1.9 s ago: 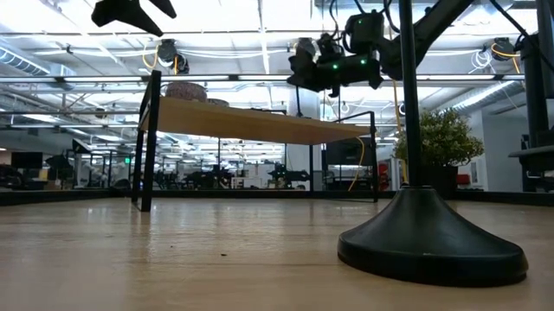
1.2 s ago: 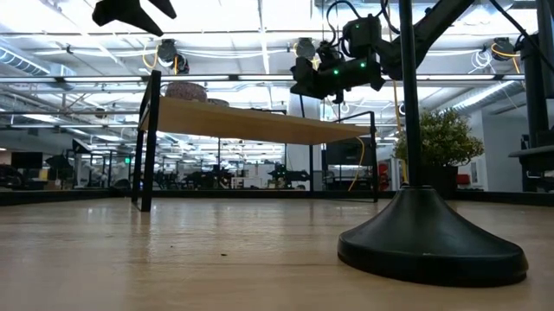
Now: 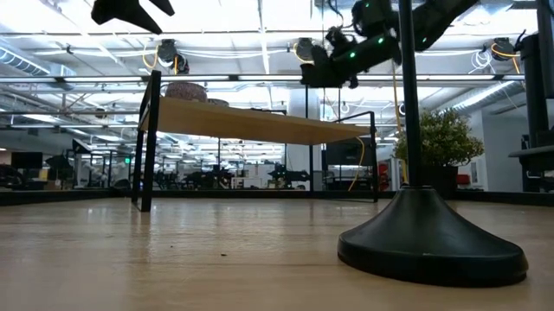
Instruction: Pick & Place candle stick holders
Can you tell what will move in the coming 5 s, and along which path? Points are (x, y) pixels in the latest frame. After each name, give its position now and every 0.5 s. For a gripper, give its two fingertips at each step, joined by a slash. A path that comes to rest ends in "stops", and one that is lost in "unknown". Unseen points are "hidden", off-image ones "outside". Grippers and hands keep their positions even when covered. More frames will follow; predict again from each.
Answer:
robot's left gripper: (165, 33)/(175, 16) (167, 33)/(177, 13) (189, 23)/outside outside (144, 10)/outside (105, 40)/(89, 7) (95, 50)/(77, 17) (97, 54)/(81, 21) (97, 55)/(84, 21) (100, 56)/(88, 23) (103, 58)/(93, 26)
robot's right gripper: (304, 80)/(311, 83) (346, 50)/(349, 56) outside/(418, 16) outside outside outside outside outside outside outside outside

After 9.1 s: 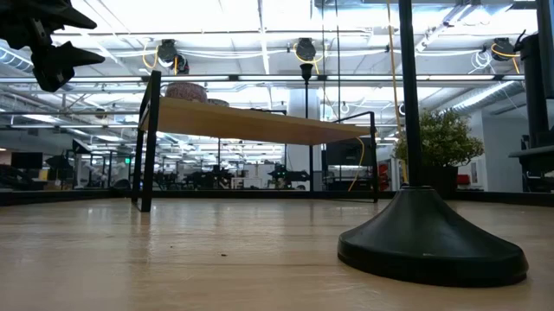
black candlestick holder: hidden hidden hidden hidden hidden (356, 38) (356, 63) (354, 82) (350, 84) (347, 84) (343, 84)
robot's left gripper: (106, 58)/(97, 28) (106, 59)/(97, 28) (106, 58)/(97, 28) (106, 58)/(96, 28) (107, 57)/(96, 28) outside outside outside outside stops
robot's right gripper: outside outside outside outside outside (383, 7)/(384, 8) (373, 37)/(373, 37) (373, 52)/(374, 53) (367, 58)/(367, 58) (363, 57)/(364, 59) (360, 47)/(363, 50)

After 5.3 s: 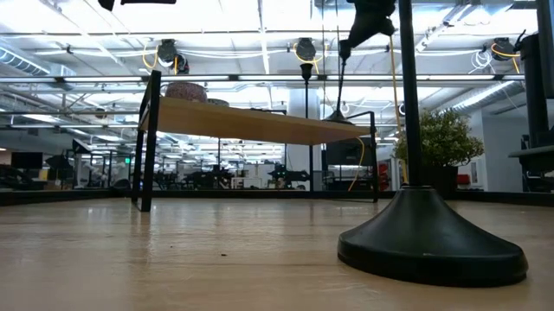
black candlestick holder: (419, 143) (419, 143) (419, 143) (419, 143) (419, 143) (419, 143) (419, 143) (419, 143) (419, 143) (417, 141) (415, 133)
robot's left gripper: outside outside (177, 11)/outside (142, 1)/outside (106, 6)/outside (92, 9)/outside (90, 19)/outside (87, 17)/outside (87, 20)/outside stops
robot's right gripper: (351, 43)/(354, 47) (348, 22)/(349, 25) outside outside outside outside outside outside outside outside outside/(373, 8)

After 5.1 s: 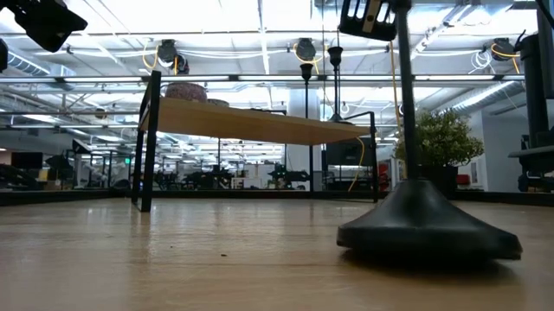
black candlestick holder: (415, 131) (315, 64) (276, 7) (281, 18) (285, 30) (287, 35) (292, 39) (291, 38) (290, 39) (289, 41) (287, 42)
robot's left gripper: (85, 22)/outside (85, 21)/outside (85, 21)/outside (94, 8)/outside outside outside outside (299, 20)/(306, 9) (300, 36)/(308, 26) (307, 32)/(309, 29) (309, 29)/(309, 29)
robot's right gripper: (379, 5)/(378, 11) outside outside outside (323, 7)/(323, 7) outside outside outside (315, 4)/(315, 4) (315, 6)/(315, 6) (316, 5)/(317, 12)

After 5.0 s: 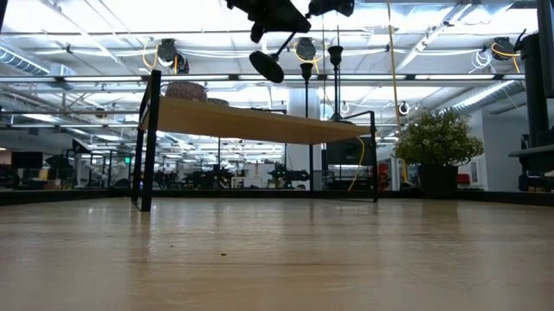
black candlestick holder: (287, 42) (289, 40) (297, 59) (288, 53) (287, 62) (289, 72) (292, 81) (292, 86) (290, 89) stops
robot's left gripper: (309, 29)/(309, 29) (306, 29)/(306, 29) (312, 46)/(312, 46) (300, 46)/(300, 46) (293, 50)/(293, 50) (297, 70)/(297, 70) (301, 75)/(301, 75) (302, 77)/(302, 77) (302, 81)/(302, 81) (303, 88)/(304, 87) (300, 89)/(307, 84)
robot's right gripper: (316, 5)/(317, 12) outside outside outside outside outside stops

